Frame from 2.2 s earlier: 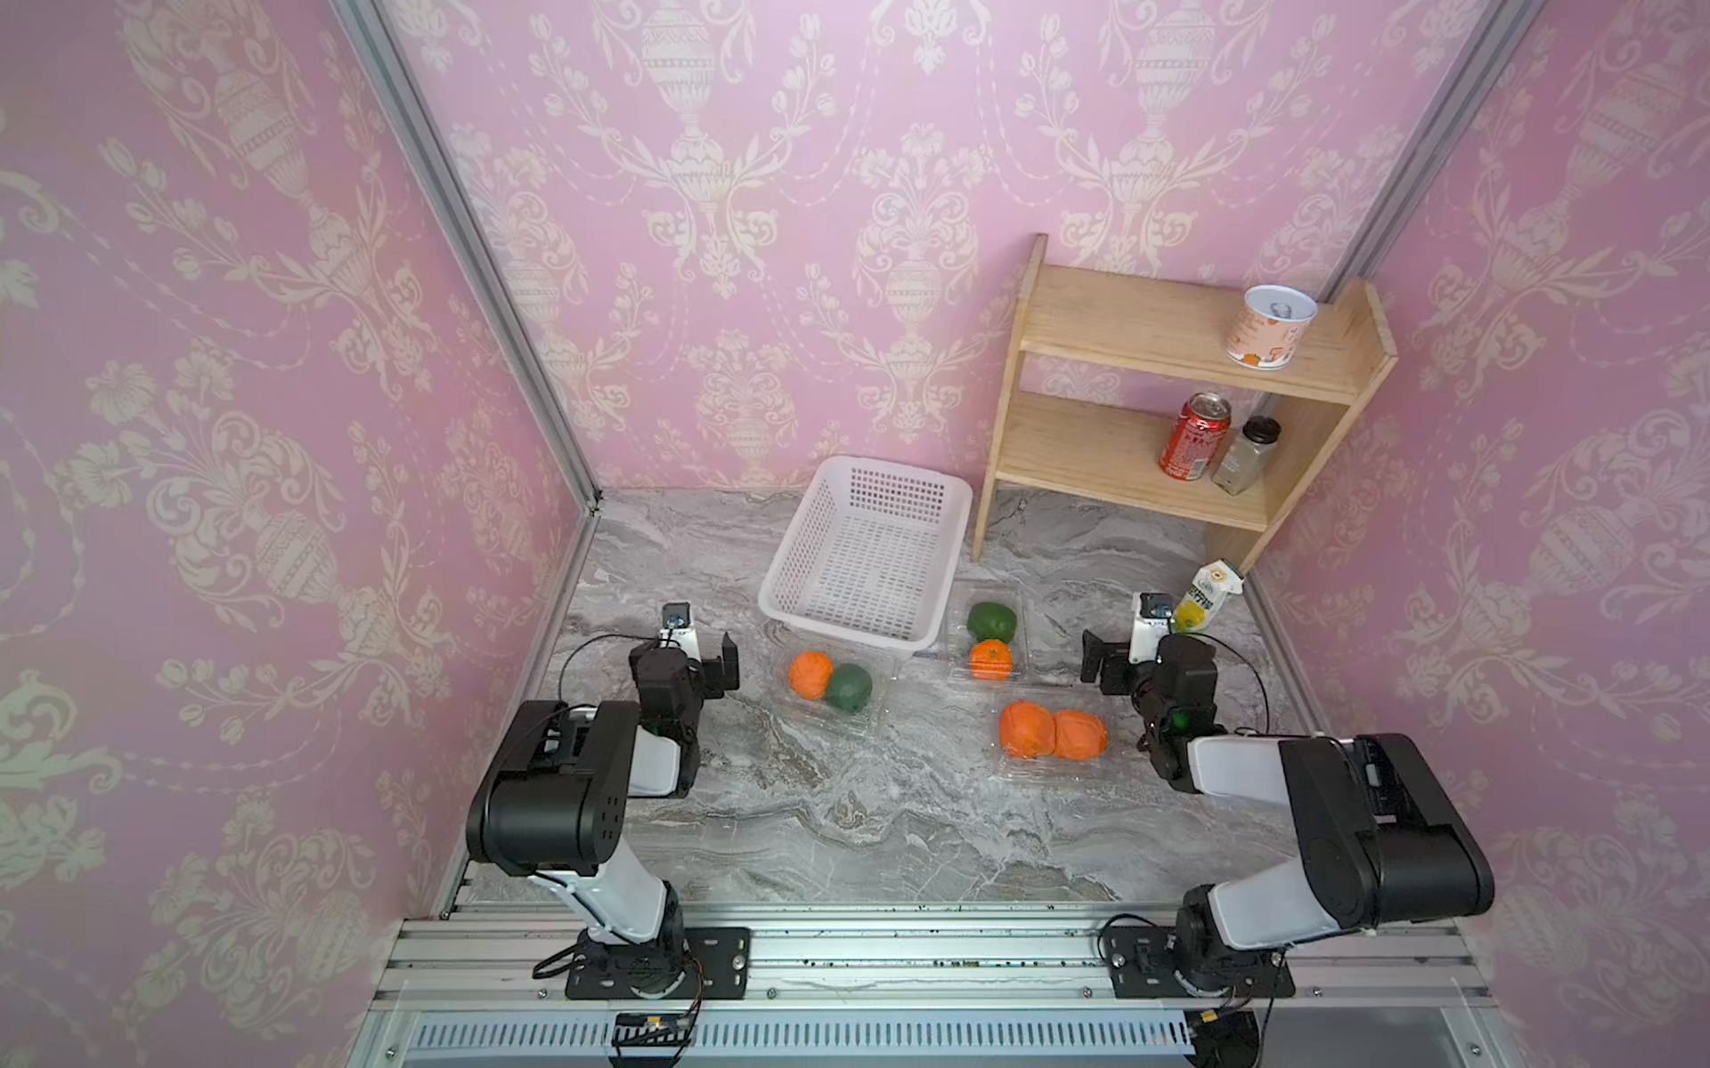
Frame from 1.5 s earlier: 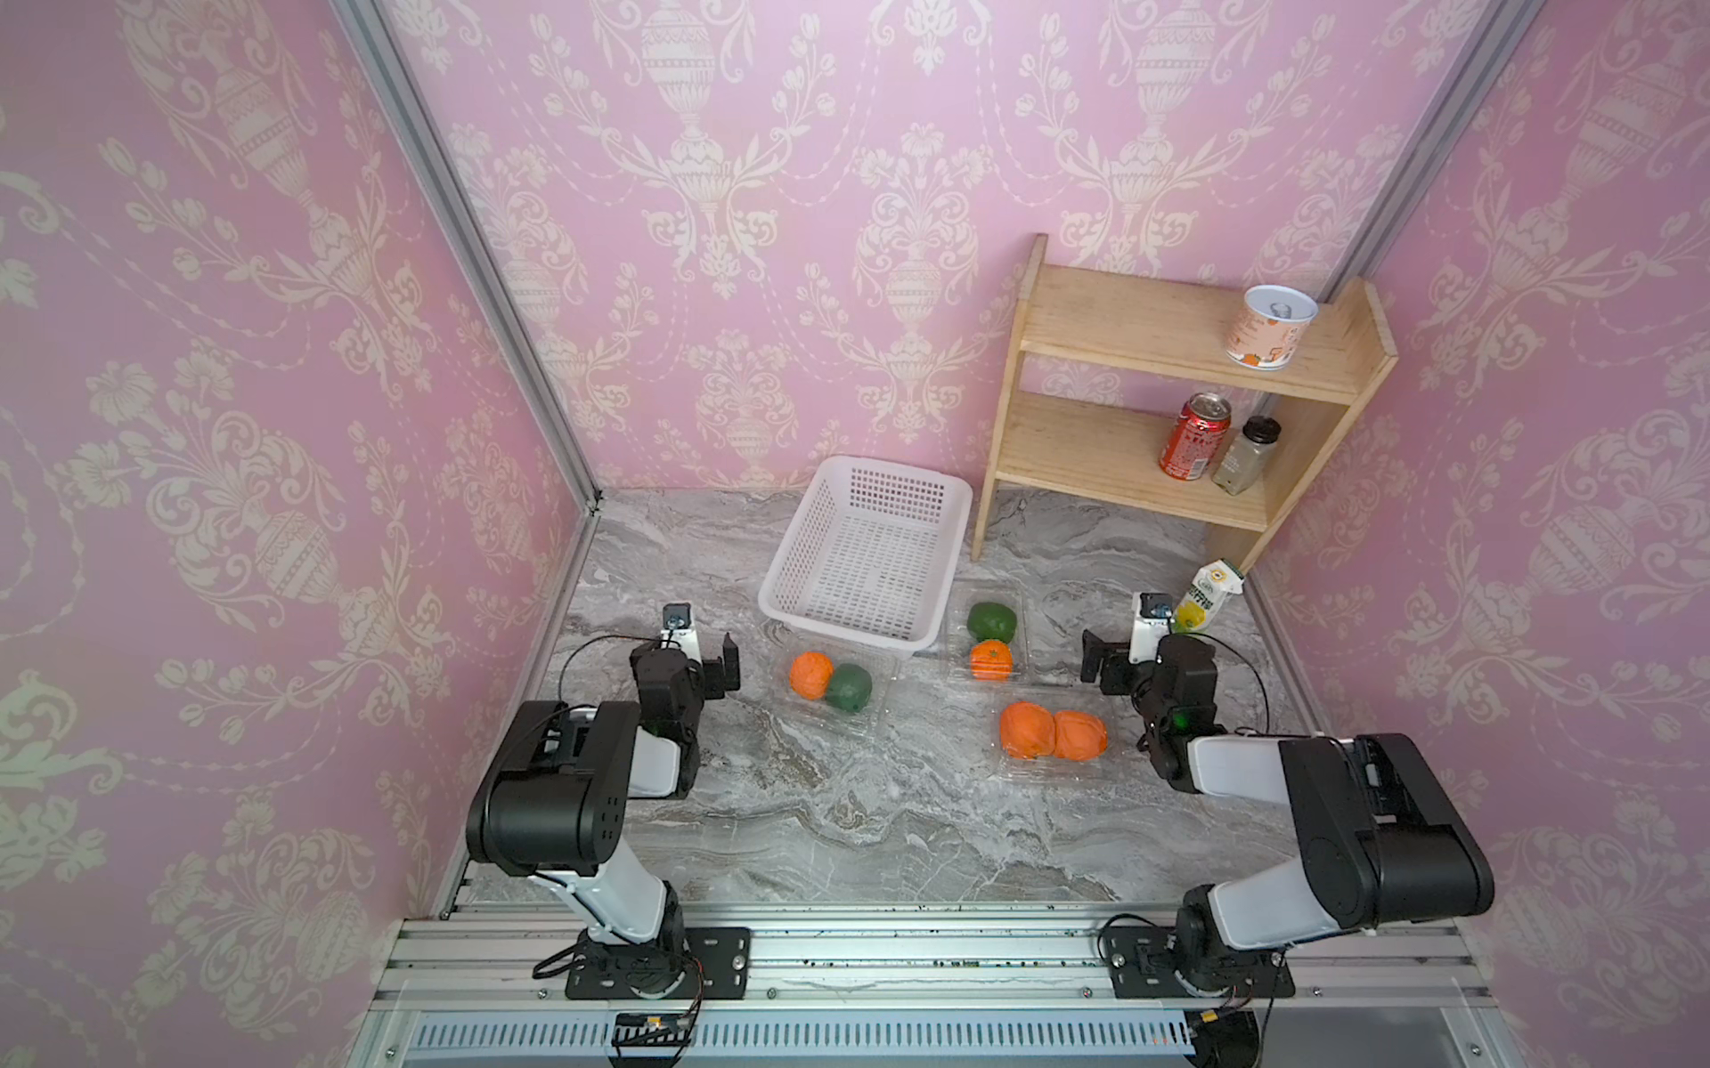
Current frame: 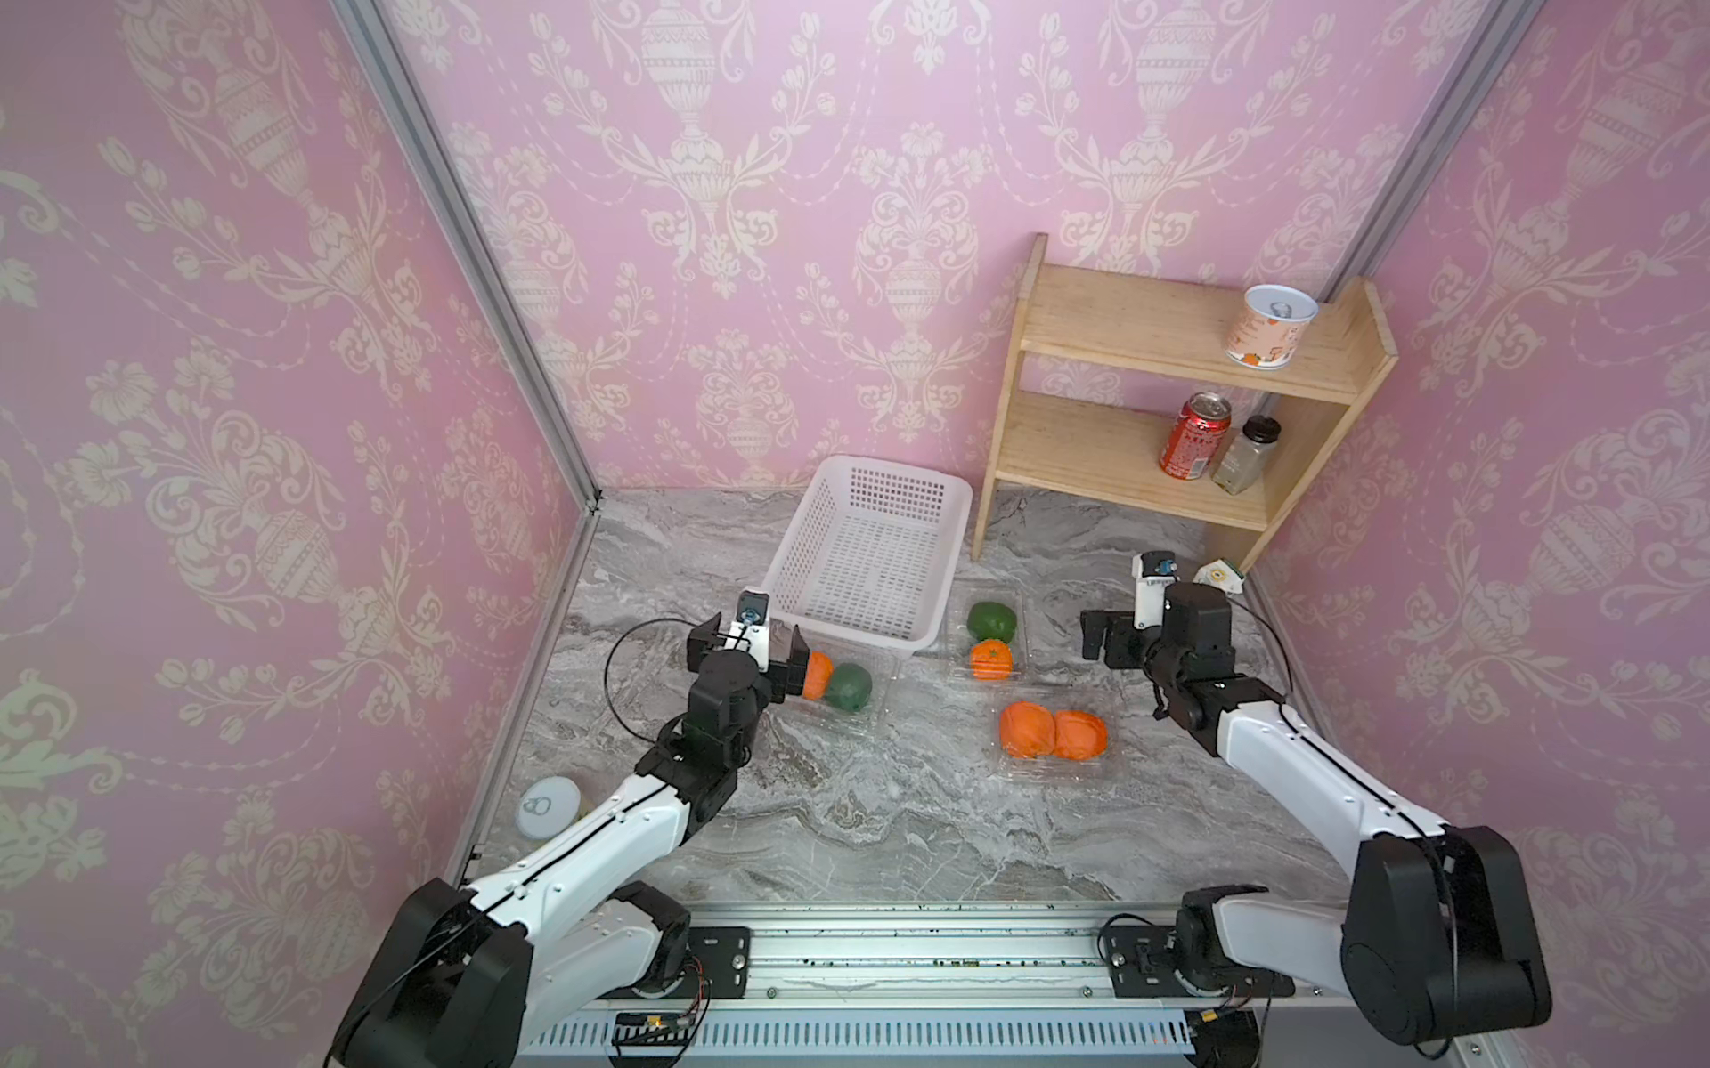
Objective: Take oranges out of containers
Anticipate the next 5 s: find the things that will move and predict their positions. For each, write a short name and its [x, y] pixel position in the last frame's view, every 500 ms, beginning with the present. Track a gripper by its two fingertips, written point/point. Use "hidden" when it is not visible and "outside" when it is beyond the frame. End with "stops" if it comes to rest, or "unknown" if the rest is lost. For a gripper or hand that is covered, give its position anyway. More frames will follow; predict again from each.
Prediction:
robot's left gripper: [722, 618]/[794, 630] [843, 676]/[905, 718] [914, 688]/[974, 728] [915, 665]/[968, 694] [926, 638]/[976, 670] [913, 629]/[966, 662] [927, 716]/[972, 746] [947, 713]/[993, 742] [951, 668]/[997, 694] [959, 627]/[1003, 652] [932, 639]/[983, 666]
robot's right gripper: [1084, 616]/[1150, 616] [1090, 676]/[1155, 682] [1085, 712]/[1146, 725] [1086, 723]/[1145, 738] [1086, 725]/[1146, 740] [1085, 727]/[1145, 742] [1080, 740]/[1135, 756] [1071, 750]/[1122, 764] [1063, 761]/[1114, 770] [1058, 761]/[1110, 769] [1066, 728]/[1126, 736]

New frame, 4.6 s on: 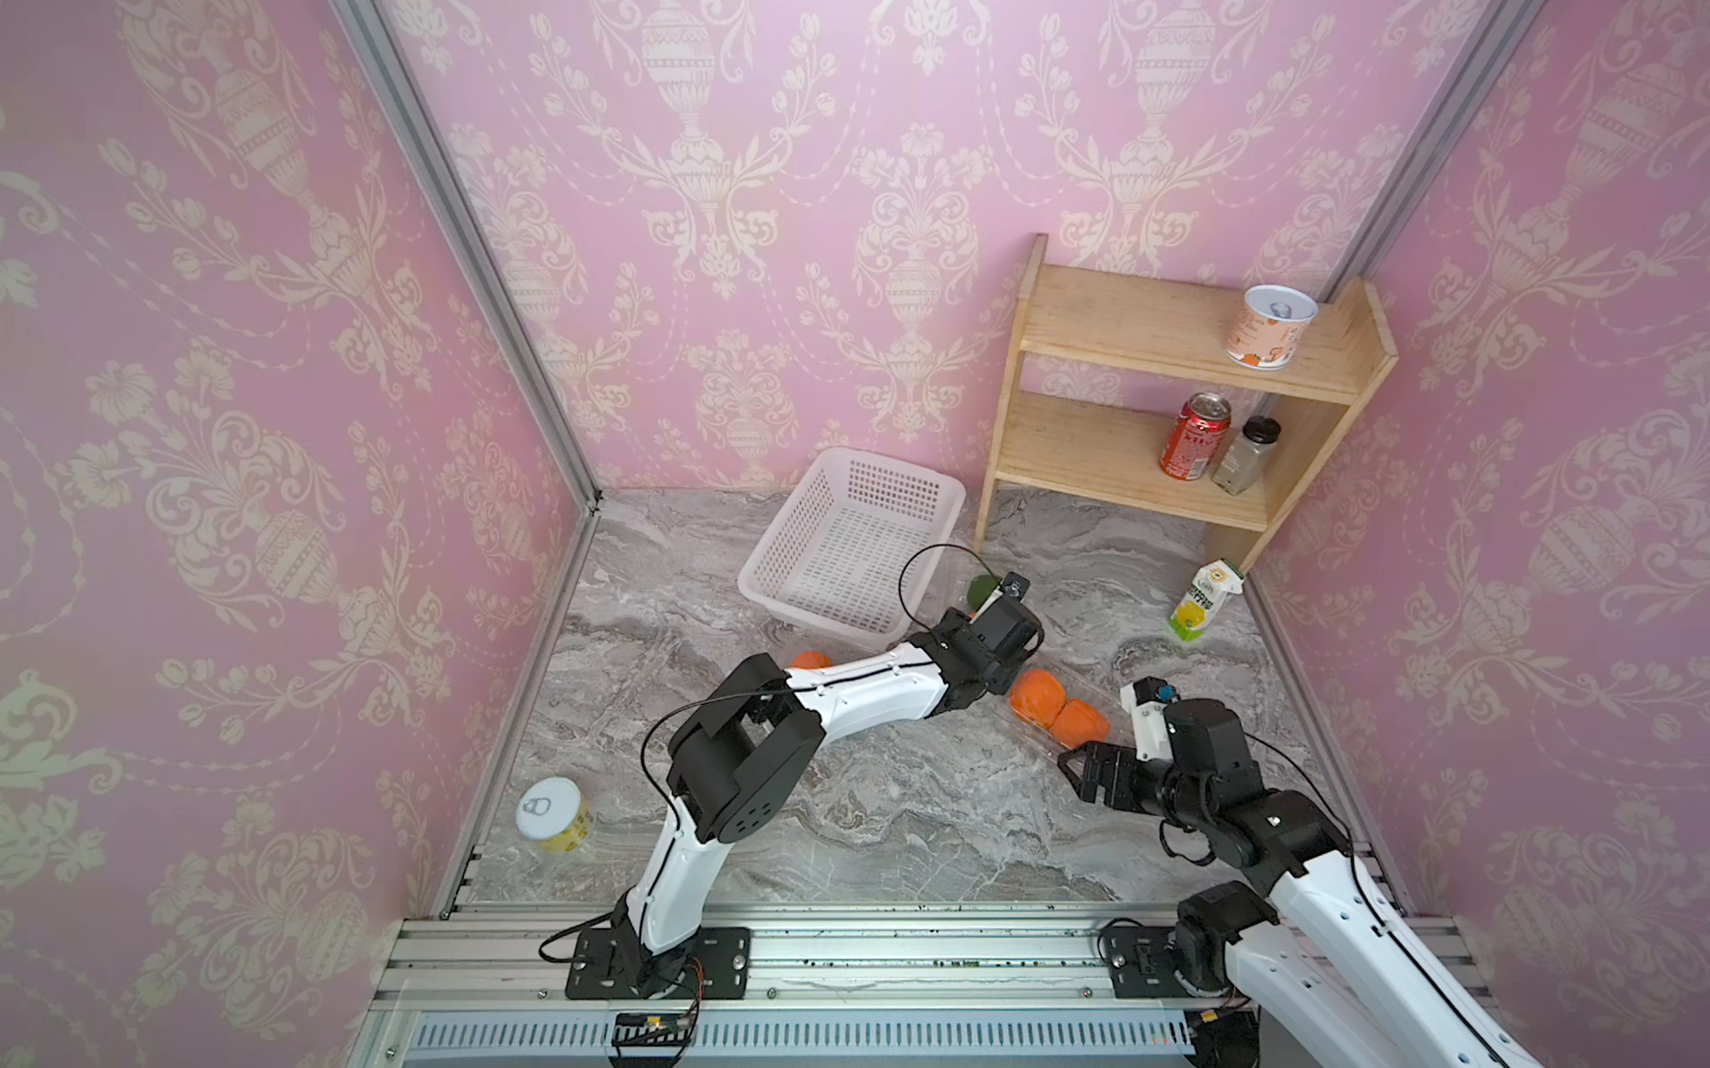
robot's left gripper: [959, 625]/[1004, 650] [927, 659]/[978, 688] [908, 715]/[960, 744] [917, 720]/[968, 750] [937, 702]/[990, 730] [930, 688]/[983, 712] [941, 717]/[988, 732] [959, 728]/[1004, 738] stops
robot's right gripper: [1060, 761]/[1113, 770] [1065, 719]/[1127, 726] [1080, 691]/[1143, 701] [1066, 691]/[1121, 699] [1059, 716]/[1110, 722] [1056, 730]/[1107, 736] [1069, 709]/[1125, 718] [1065, 696]/[1119, 703] [1053, 698]/[1102, 705] [1052, 702]/[1097, 709] [1049, 708]/[1094, 716]

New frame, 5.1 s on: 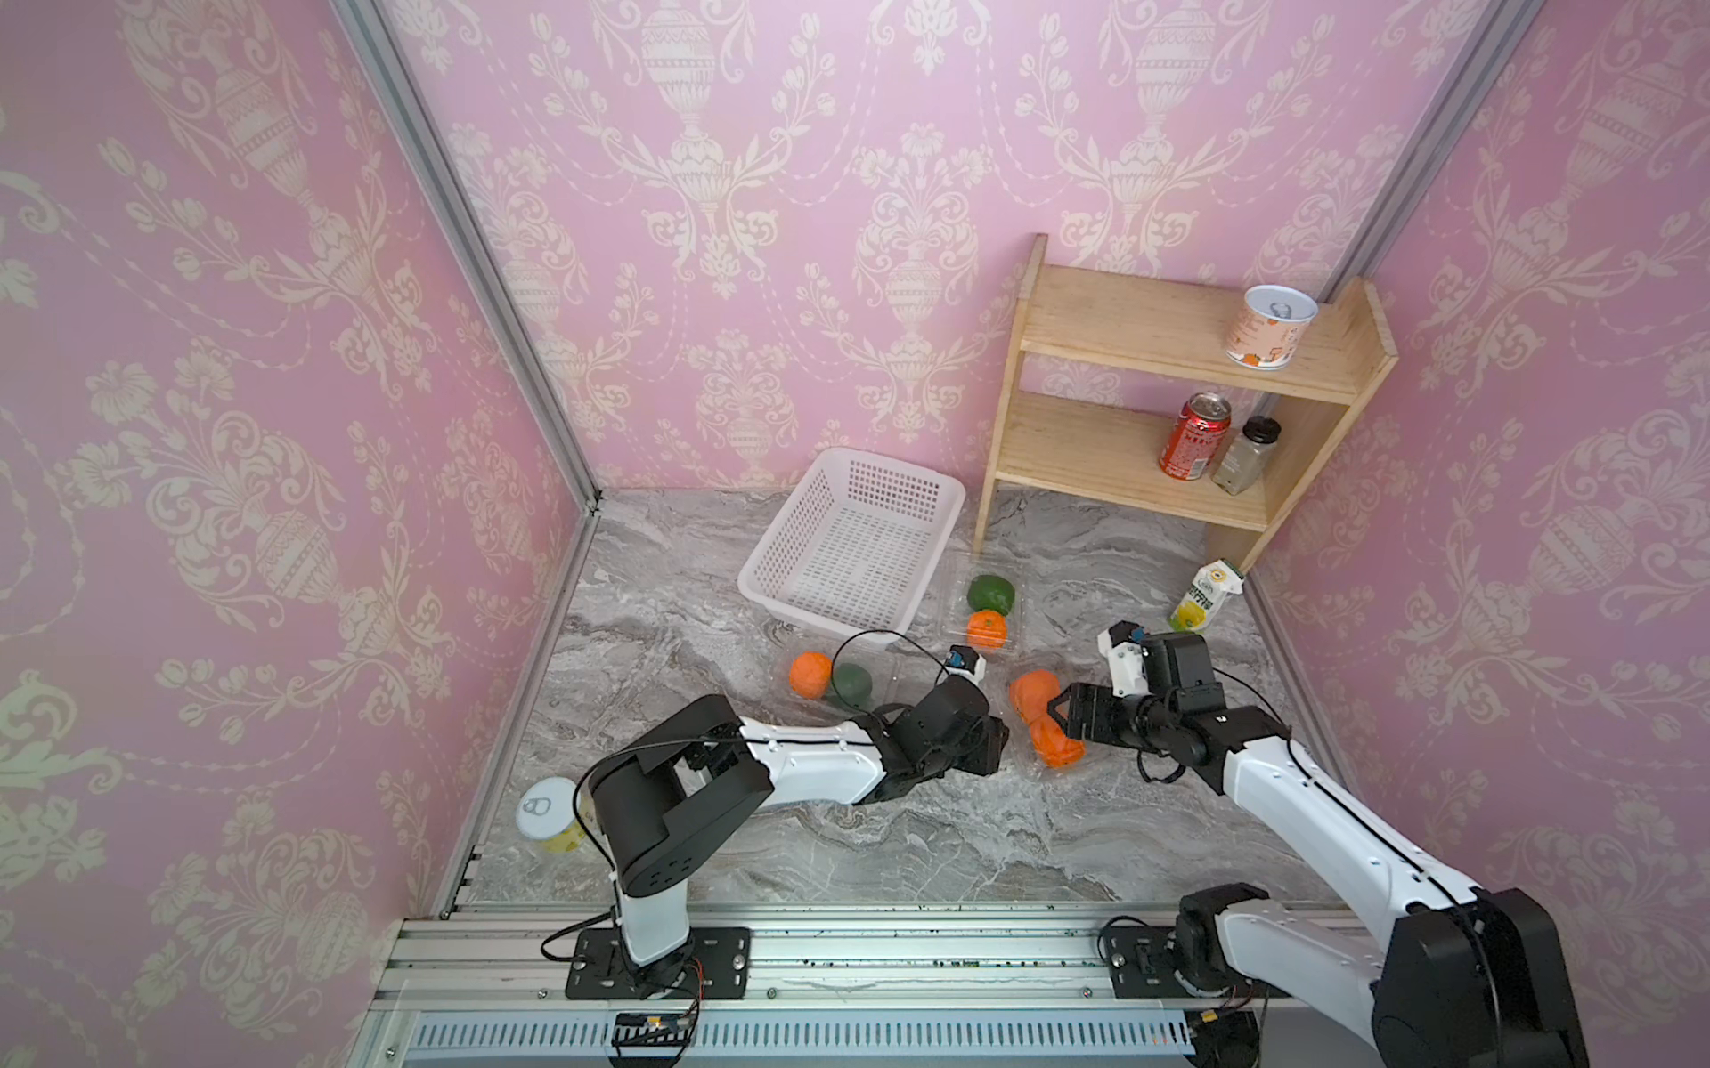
robot's left gripper: [971, 727]/[1007, 735] [978, 724]/[1016, 731] [987, 724]/[1017, 729] [995, 719]/[1022, 723] stops

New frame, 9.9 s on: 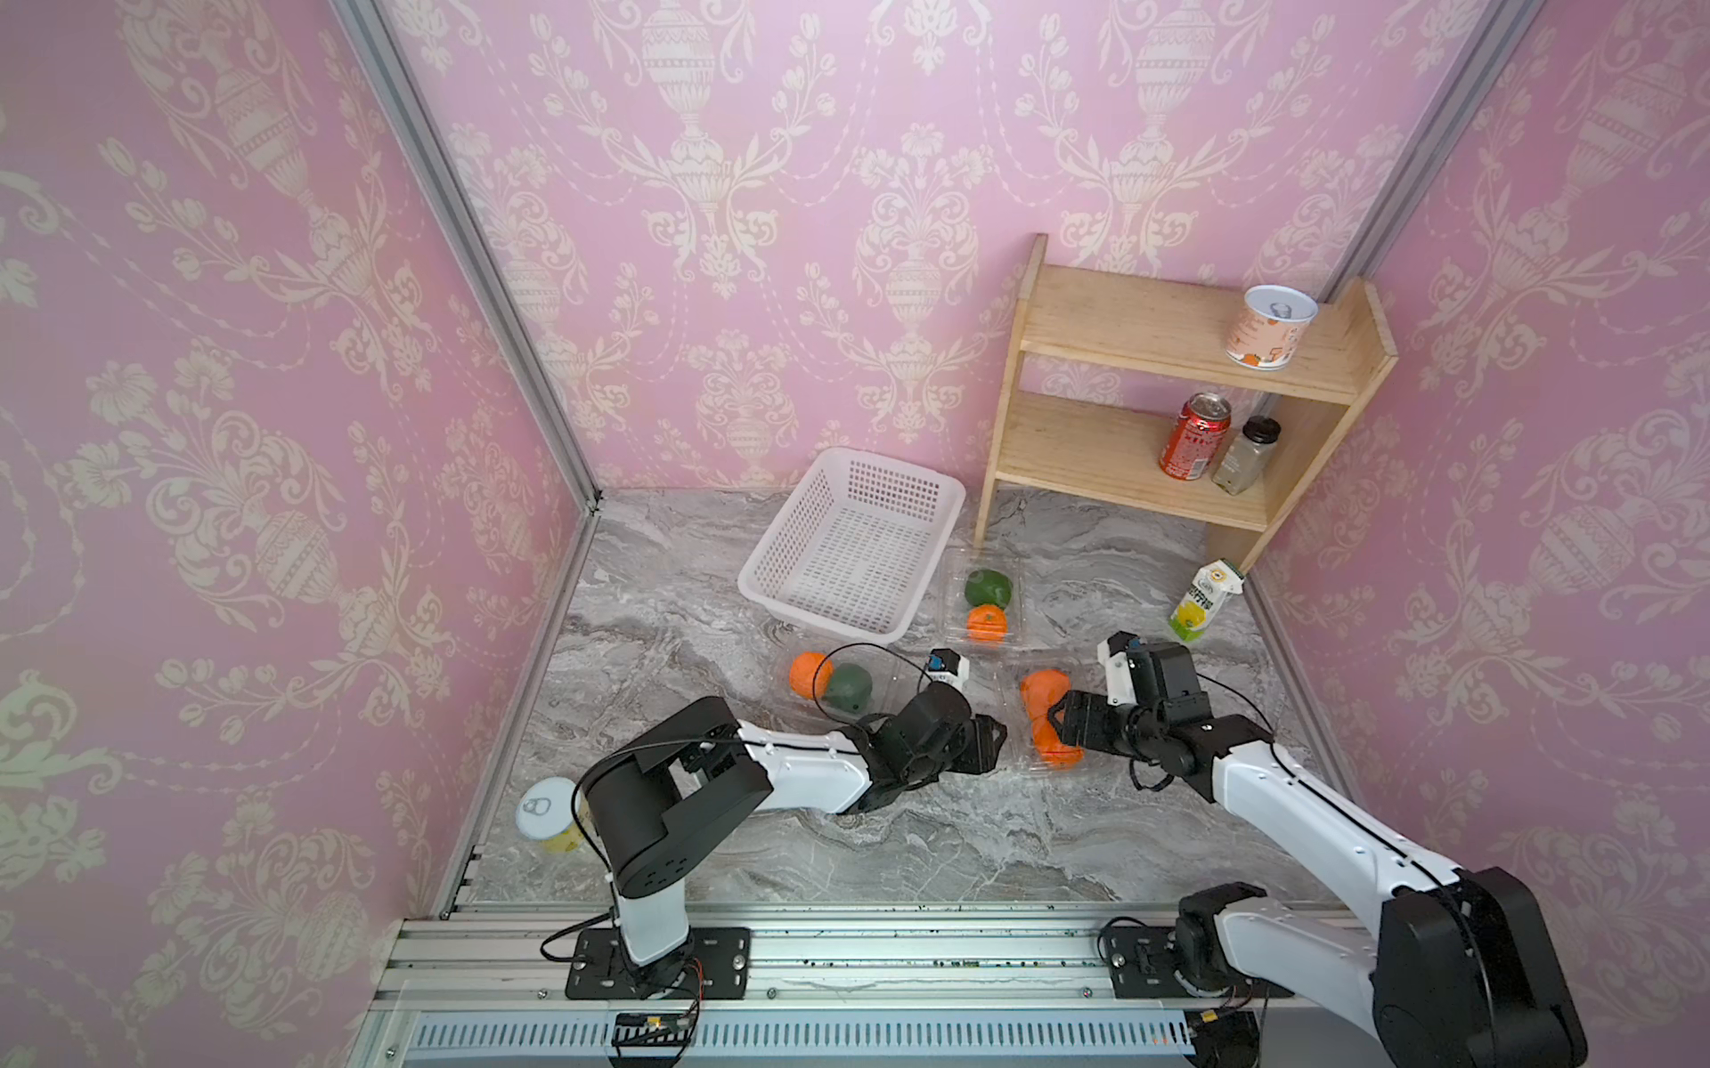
robot's left gripper: [971, 731]/[1005, 733] [980, 725]/[1013, 728] [991, 725]/[1005, 726] [989, 727]/[1004, 727] [988, 732]/[1002, 733] [990, 731]/[1000, 732] [989, 725]/[1001, 726] [990, 729]/[1004, 730] [995, 726]/[1012, 727] [993, 727]/[1015, 728] [1012, 725]/[1014, 725]

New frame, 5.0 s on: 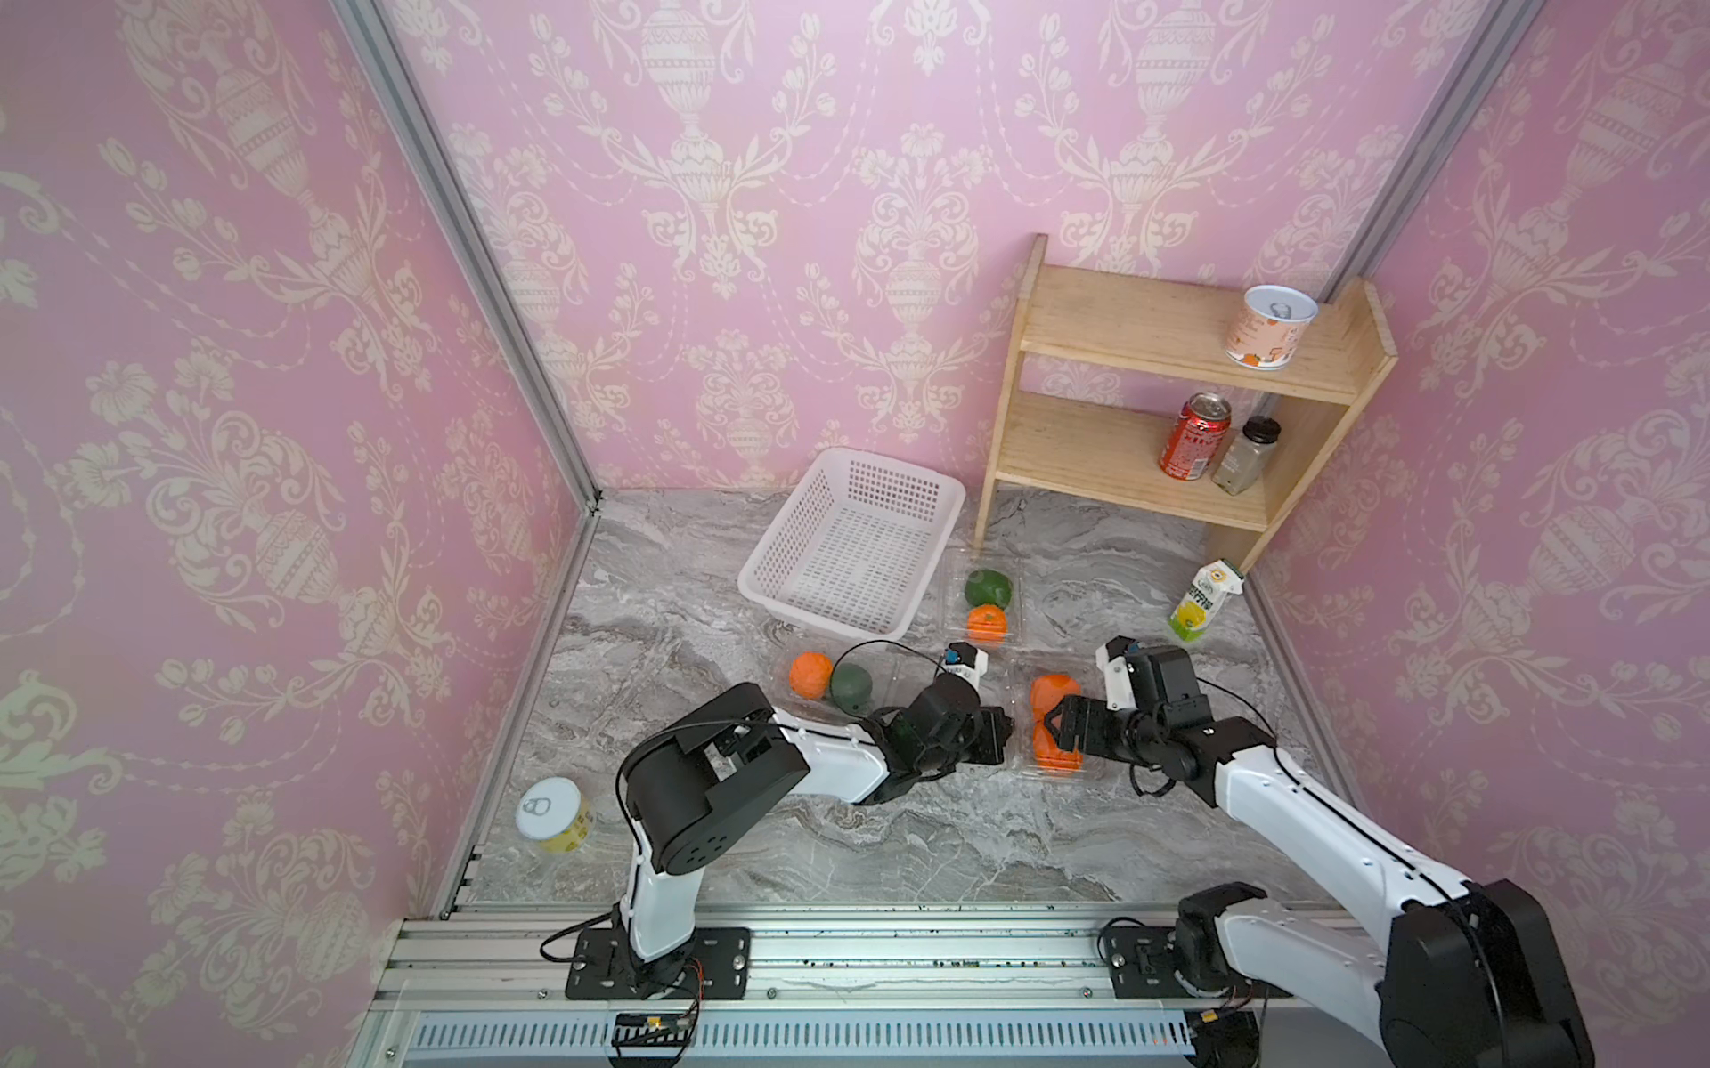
robot's left gripper: [1012, 725]/[1014, 725] [1000, 728]/[1001, 728] [991, 727]/[993, 727] [998, 714]/[1000, 714] [993, 712]/[994, 712] [987, 718]/[989, 718] [985, 713]/[987, 713] [978, 719]/[979, 719] [976, 720]/[978, 720] [976, 719]/[978, 719] [949, 706]/[1001, 707]
robot's right gripper: [1046, 721]/[1097, 730] [1072, 713]/[1128, 723] [1023, 713]/[1076, 713] [997, 709]/[1051, 704] [1001, 704]/[1025, 701] [1005, 705]/[1006, 705] [1036, 698]/[1036, 698] [1059, 696]/[1059, 696] [1084, 703]/[1099, 706] [1116, 710]/[1164, 718] [1108, 701]/[1171, 711]

